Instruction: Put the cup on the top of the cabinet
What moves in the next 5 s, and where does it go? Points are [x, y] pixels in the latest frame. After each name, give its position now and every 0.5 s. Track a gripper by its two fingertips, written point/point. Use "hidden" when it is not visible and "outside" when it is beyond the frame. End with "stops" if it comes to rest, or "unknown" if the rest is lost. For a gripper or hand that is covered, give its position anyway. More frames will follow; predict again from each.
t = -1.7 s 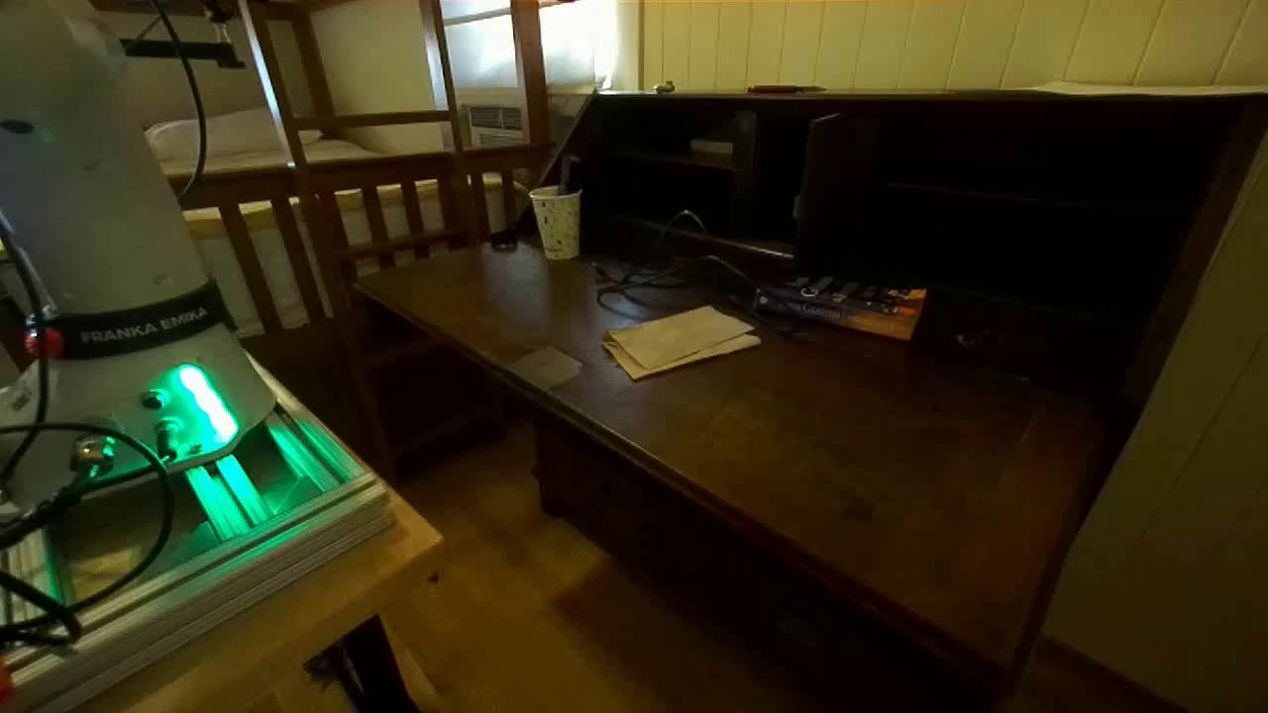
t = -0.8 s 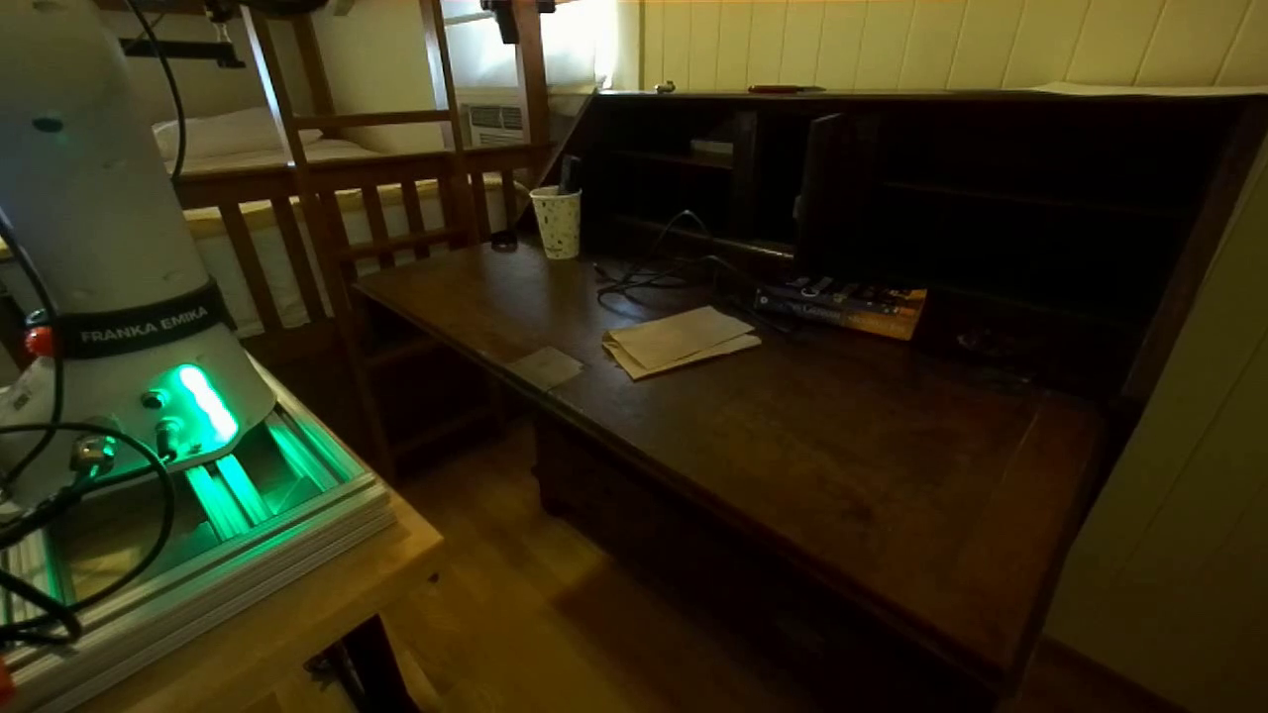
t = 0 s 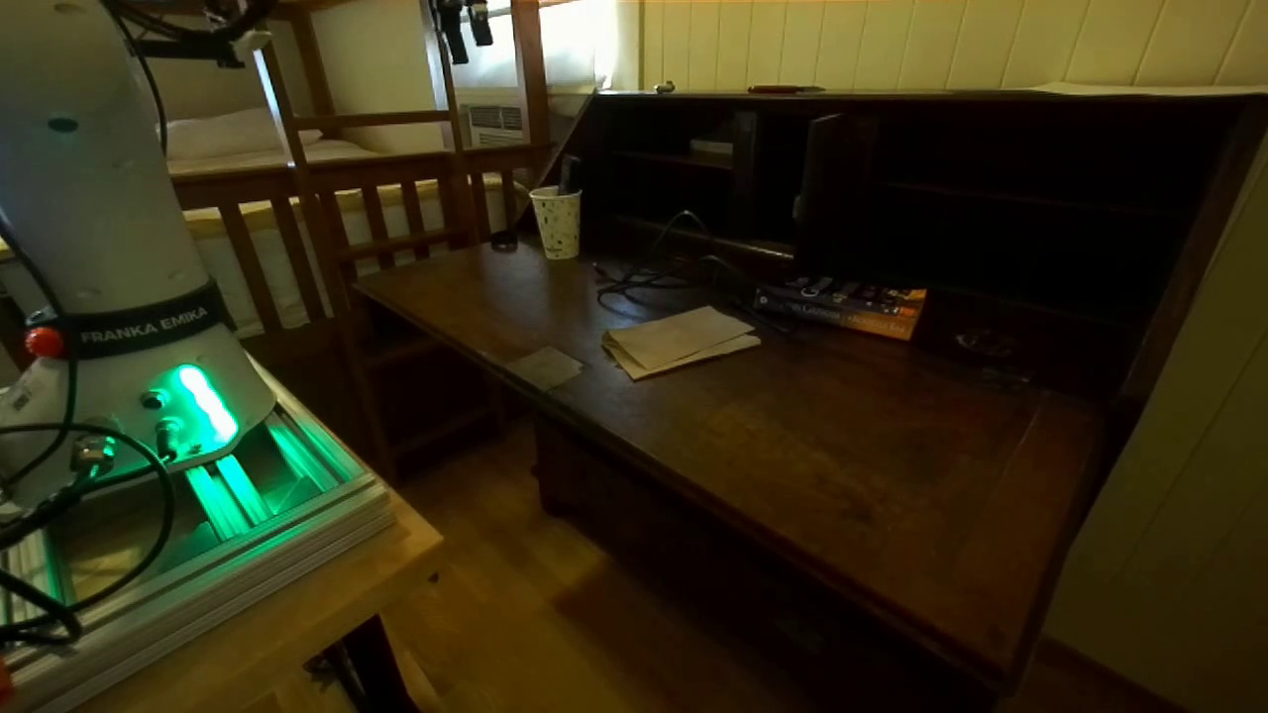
gripper: [486, 44]/[465, 62] [468, 119]/[442, 127] [484, 138]/[458, 150] [498, 206]/[476, 208] [515, 180]/[488, 181] [530, 170]/[501, 166] [524, 195]/[498, 194] [522, 207]/[496, 207] [522, 184]/[495, 185] [523, 189]/[499, 194] [533, 223]/[507, 224]

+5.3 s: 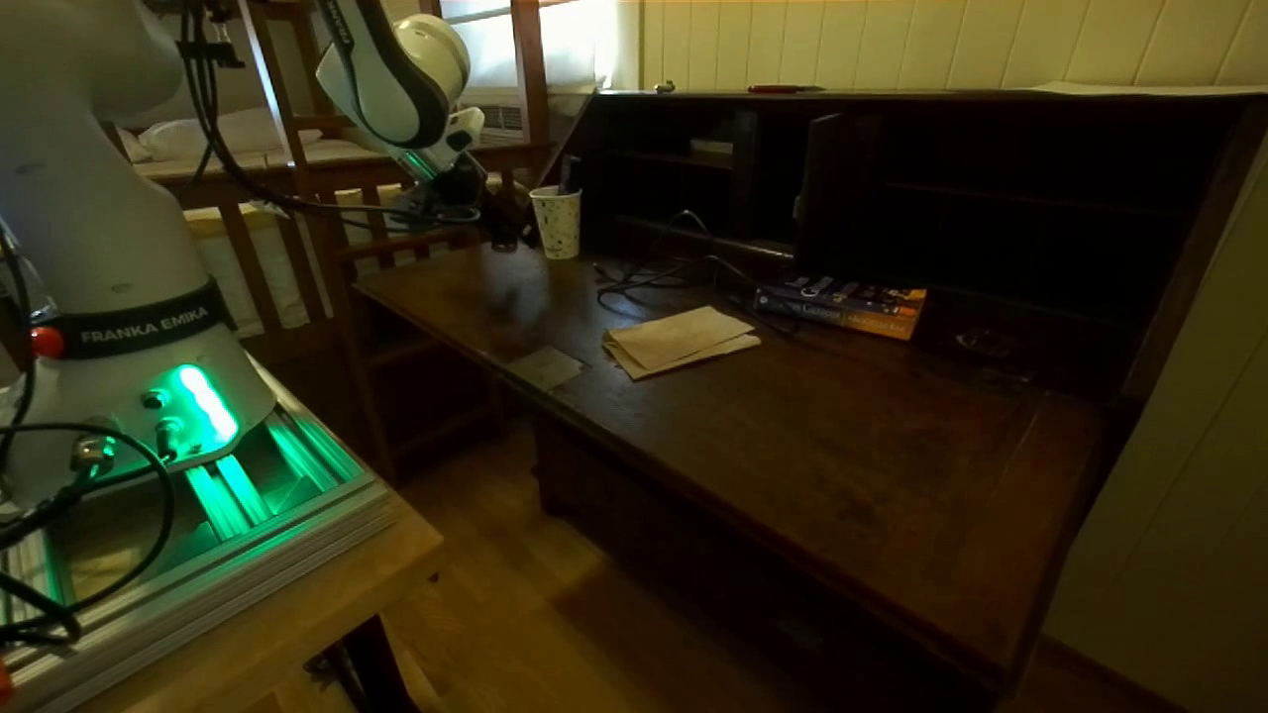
white patterned paper cup: [559, 222] [559, 222] [559, 222] [559, 222] [559, 222] [559, 221] [561, 219] [562, 217] [576, 186] [600, 130] [615, 107]
gripper: [534, 244]/[509, 241] [553, 242]/[530, 241] [557, 236]/[529, 235] [558, 243]/[532, 244] [558, 238]/[528, 236] [568, 244]/[537, 240] [567, 240]/[535, 237] [573, 245]/[549, 243] [584, 240]/[564, 239] [609, 171]/[586, 172] [632, 139]/[608, 139]

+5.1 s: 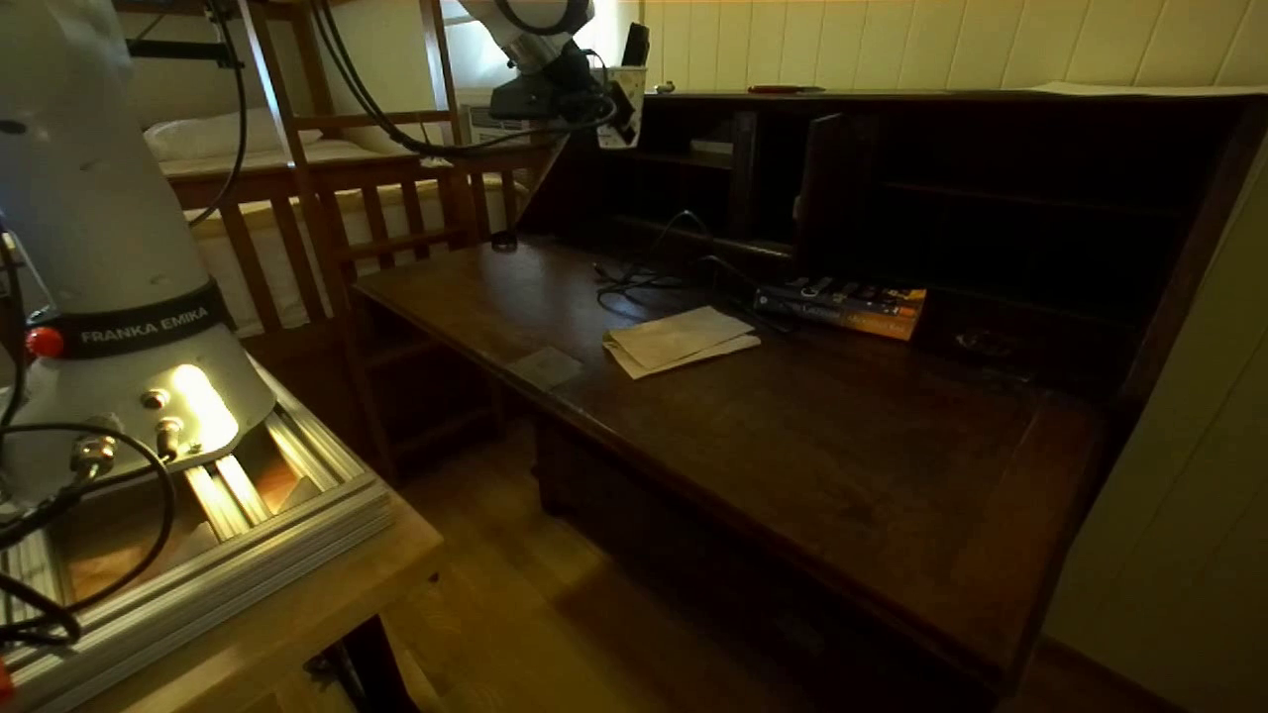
white patterned paper cup: [618, 105] [653, 46] [696, 25] [717, 51] [717, 52] [722, 34] [722, 33] [724, 37] [729, 26] [733, 31] [735, 46]
gripper: [629, 140]/[604, 140] [670, 82]/[646, 87] [717, 58]/[691, 61] [729, 80]/[703, 80] [730, 89]/[705, 90] [740, 53]/[714, 56] [739, 59]/[714, 62] [734, 73]/[709, 75] [749, 53]/[722, 59] [749, 65]/[723, 70] [747, 79]/[722, 83]

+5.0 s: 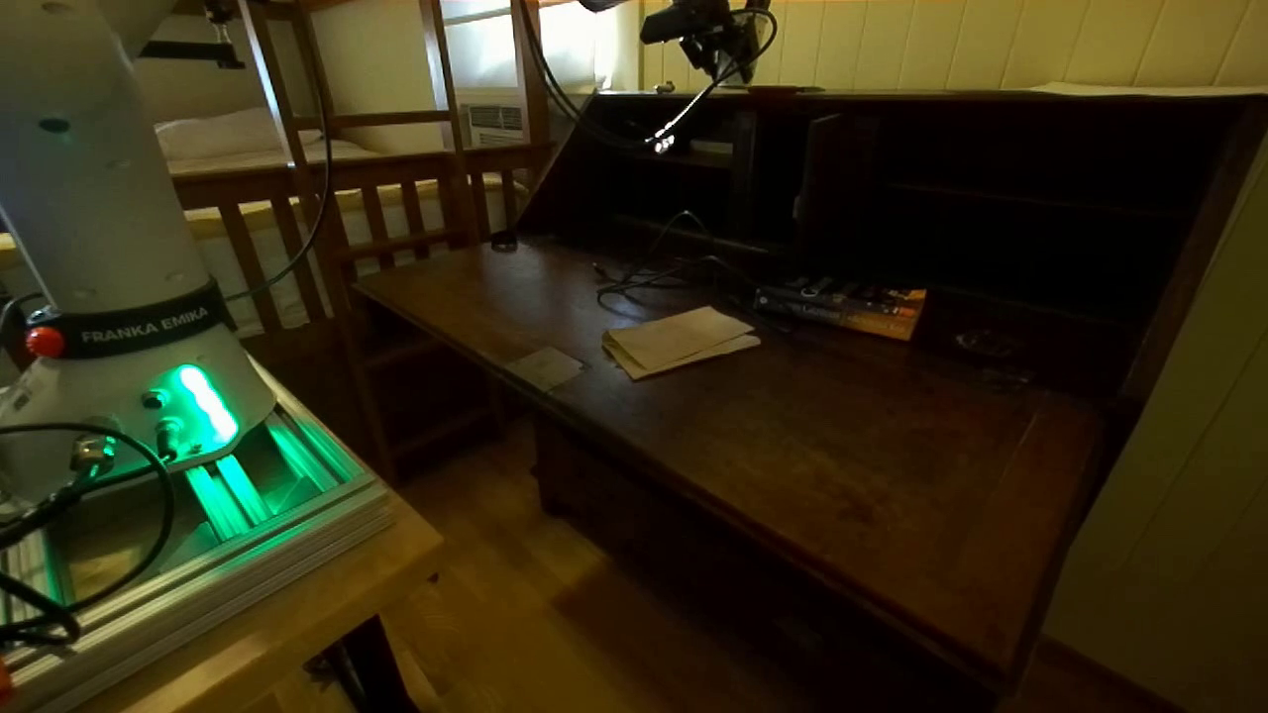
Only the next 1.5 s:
white patterned paper cup: [735, 46] [737, 49] [769, 58] [792, 63]

